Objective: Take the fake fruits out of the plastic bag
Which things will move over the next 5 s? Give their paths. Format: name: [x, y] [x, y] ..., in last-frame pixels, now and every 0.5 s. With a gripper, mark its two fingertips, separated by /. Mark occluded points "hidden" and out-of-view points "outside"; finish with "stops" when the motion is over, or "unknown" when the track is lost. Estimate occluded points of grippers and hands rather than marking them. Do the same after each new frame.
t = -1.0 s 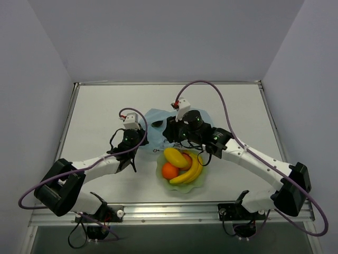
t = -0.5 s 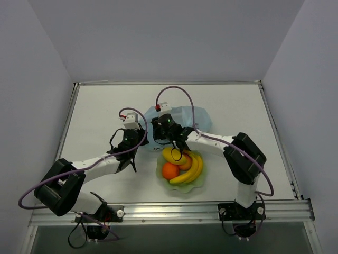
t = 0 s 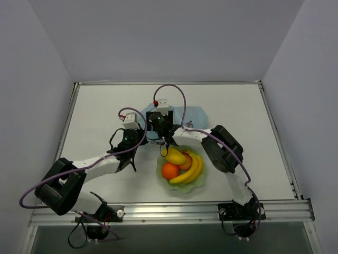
light blue plastic bag: [173, 124] [171, 120] [175, 122] [177, 123] [176, 122] [175, 118] [178, 121] [178, 126] stops
dark round fake fruit: hidden hidden hidden [162, 114] hidden hidden hidden [160, 124] [162, 129] [175, 165] [180, 171]
robot's left gripper: [146, 131]/[146, 131] [146, 131]/[146, 131] [146, 131]/[146, 131] [147, 131]/[147, 131] [147, 131]/[147, 131] [147, 131]/[147, 131] [147, 132]/[147, 132] [145, 130]/[145, 130] [144, 124]/[144, 124] [146, 113]/[146, 113] [133, 118]/[145, 116]
robot's right gripper: [150, 122]/[162, 122] [150, 118]/[164, 120] [157, 121]/[161, 121] [157, 120]/[161, 120] [157, 113]/[167, 114] [157, 111]/[168, 113] [158, 117]/[166, 117] [157, 127]/[165, 125] [162, 129]/[170, 126] [172, 168]/[179, 163] [177, 177]/[185, 173]

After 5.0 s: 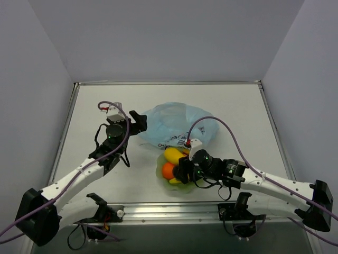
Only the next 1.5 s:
robot's left gripper: [132, 119]/[144, 116] [127, 136]/[141, 135] [120, 143]/[135, 142] [96, 133]/[114, 133]
robot's right gripper: [177, 177]/[185, 173] [175, 178]/[189, 172] [174, 169]/[190, 160] [225, 132]/[240, 133]

